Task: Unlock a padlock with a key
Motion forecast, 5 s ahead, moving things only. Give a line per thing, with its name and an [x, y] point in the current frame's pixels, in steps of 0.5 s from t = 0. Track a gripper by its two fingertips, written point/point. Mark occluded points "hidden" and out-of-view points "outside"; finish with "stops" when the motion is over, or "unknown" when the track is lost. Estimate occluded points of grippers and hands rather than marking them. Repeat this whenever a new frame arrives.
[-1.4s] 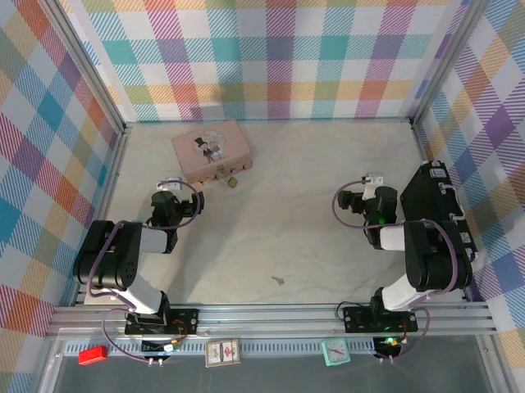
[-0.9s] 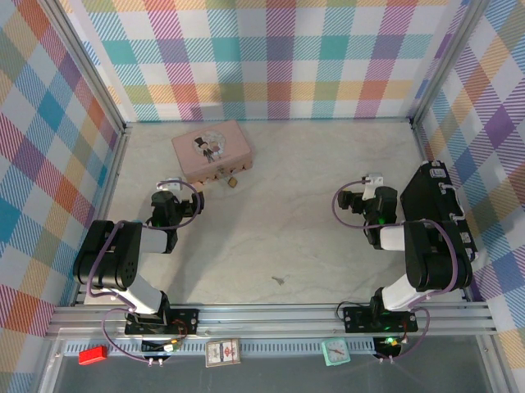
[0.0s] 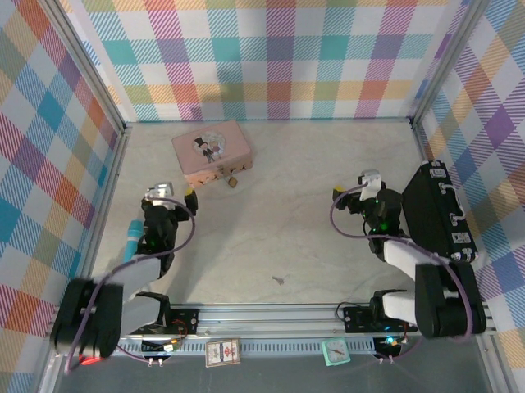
small metal key: [278, 280] [278, 280] [278, 280] [278, 280] hidden hidden hidden hidden [276, 263] [281, 240] [271, 233]
robot's left gripper: [154, 192]/[185, 189] [122, 208]/[149, 187] [177, 224]/[207, 218] [198, 221]/[227, 224] [193, 217]/[223, 220] [193, 217]/[223, 220] [193, 217]/[223, 220] [194, 218]/[224, 221] [202, 220]/[231, 225] [216, 213]/[239, 211] [249, 220]/[261, 219]
robot's right gripper: [341, 185]/[370, 179] [357, 167]/[385, 175] [318, 213]/[344, 217] [289, 261]/[309, 259] [281, 277]/[290, 276] [281, 278]/[287, 277] [279, 278]/[283, 278] [278, 277]/[279, 277] [280, 260]/[280, 260] [286, 239]/[286, 239] [276, 231]/[276, 231]

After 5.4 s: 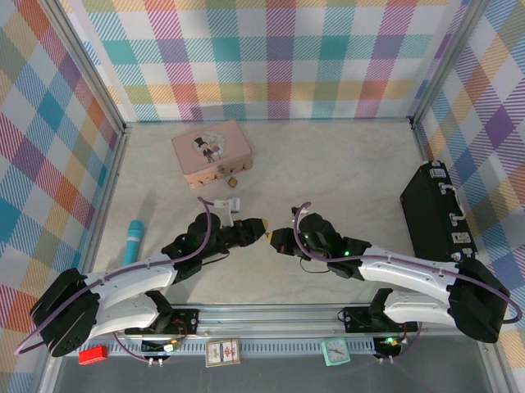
small metal key: [267, 233] [268, 234] [269, 234] [269, 235] [270, 235] [267, 232] [262, 226] [256, 217] [255, 213] stops
robot's left gripper: [259, 220]/[266, 220] [259, 220]/[265, 220] [260, 220]/[267, 220] [262, 221]/[270, 221] [266, 222]/[272, 222] [268, 223]/[268, 223] [254, 211]/[254, 211] [252, 208]/[252, 208] [251, 202]/[251, 202] stops
robot's right gripper: [272, 233]/[272, 233] [273, 232]/[273, 232] [272, 233]/[273, 233] [271, 234]/[272, 234] [271, 233]/[271, 233] [271, 233]/[271, 233] [282, 216]/[290, 219] [264, 210]/[268, 215] [256, 206]/[257, 208] stops

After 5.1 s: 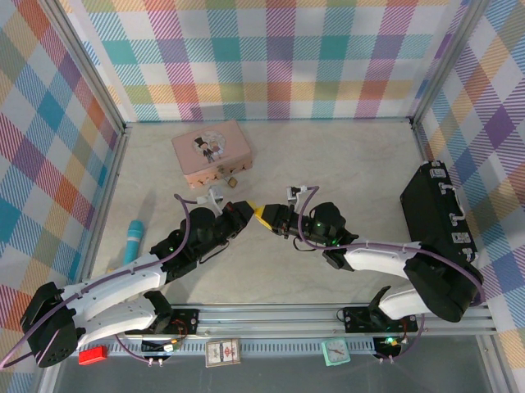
small metal key: [254, 212] [256, 213] [264, 216] [266, 226] [265, 230] [265, 228] [267, 223] [268, 219] stops
robot's left gripper: [251, 202]/[251, 202] [251, 203]/[251, 203] [229, 200]/[244, 195] [244, 207]/[259, 212] [258, 217]/[265, 223] [261, 220]/[263, 221] [263, 217]/[263, 217] [263, 211]/[263, 211] stops
robot's right gripper: [257, 206]/[257, 208] [258, 207]/[258, 208] [267, 212]/[267, 212] [267, 221]/[268, 221] [265, 224]/[266, 224] [267, 223]/[268, 222] [268, 220]/[269, 219] [270, 213]/[272, 212] [271, 212]/[274, 210] [273, 211]/[277, 209] [269, 213]/[272, 211]

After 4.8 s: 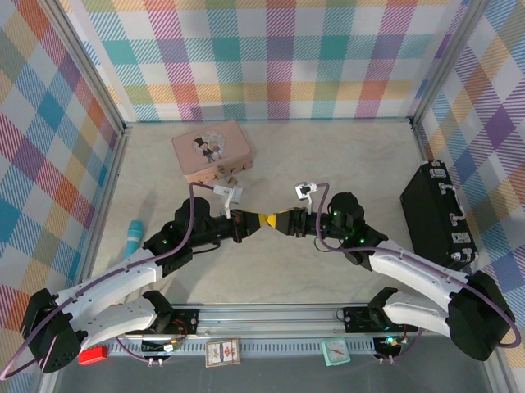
small metal key: [267, 219] [269, 218] [270, 217] [271, 216] [272, 217] [289, 219] [303, 229] [304, 231] [304, 232] [301, 234] [294, 239]
pink tin case: [212, 152] [212, 152] [212, 152] [212, 152] [212, 152] [212, 152] [212, 152] [212, 152] [212, 152] [213, 155] [217, 165]
robot's left gripper: [263, 212]/[263, 212] [263, 207]/[263, 207] [263, 206]/[263, 206] [263, 205]/[263, 205] [248, 206]/[262, 209] [212, 197]/[239, 198] [220, 187]/[239, 180] [222, 183]/[236, 175] [223, 177]/[232, 171] [226, 177]/[227, 177] [229, 193]/[231, 193]
robot's right gripper: [269, 214]/[273, 211] [269, 216]/[273, 214] [270, 214]/[272, 212] [272, 213]/[272, 213] [277, 214]/[277, 214] [300, 217]/[300, 217] [309, 228]/[309, 228] [310, 229]/[311, 229] [309, 230]/[309, 230] [308, 231]/[308, 231] [298, 237]/[298, 237]

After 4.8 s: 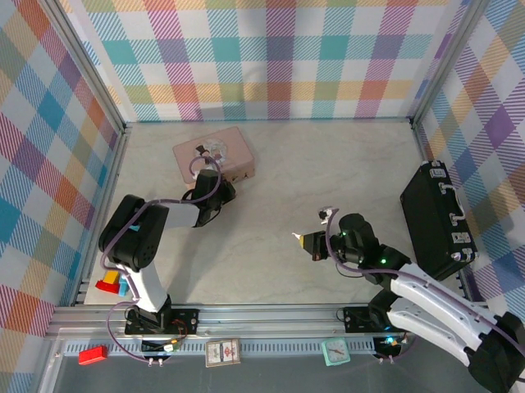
small metal key: [298, 237] [289, 243] [279, 250] [274, 244] [272, 237] [272, 237] [274, 237] [272, 234] [270, 231] [270, 227] [272, 223]
brass padlock: hidden hidden [251, 238] [254, 238] [261, 232] [264, 226] [263, 225] [260, 223] [260, 222] [261, 220] [262, 217]
pink tin case: [214, 159] [222, 175] [230, 192] [234, 198] [237, 194] [237, 190] [234, 190] [230, 188] stops
robot's left gripper: [227, 186]/[229, 185] [238, 209]/[239, 208] [247, 227]/[248, 227] [250, 232]/[252, 231] [261, 221]/[262, 220] [261, 218]/[262, 217] [260, 217]/[261, 216] [256, 215]/[257, 214] [257, 214]/[258, 213] [257, 212]/[258, 212] [258, 209]/[259, 208]
robot's right gripper: [303, 234]/[304, 234] [291, 240]/[291, 240] [281, 249]/[281, 249] [276, 243]/[276, 243] [275, 241]/[275, 241] [274, 234]/[274, 234] [277, 234]/[278, 235] [275, 231]/[275, 231] [272, 229]/[272, 229] [272, 226]/[272, 226] [276, 220]/[276, 220]

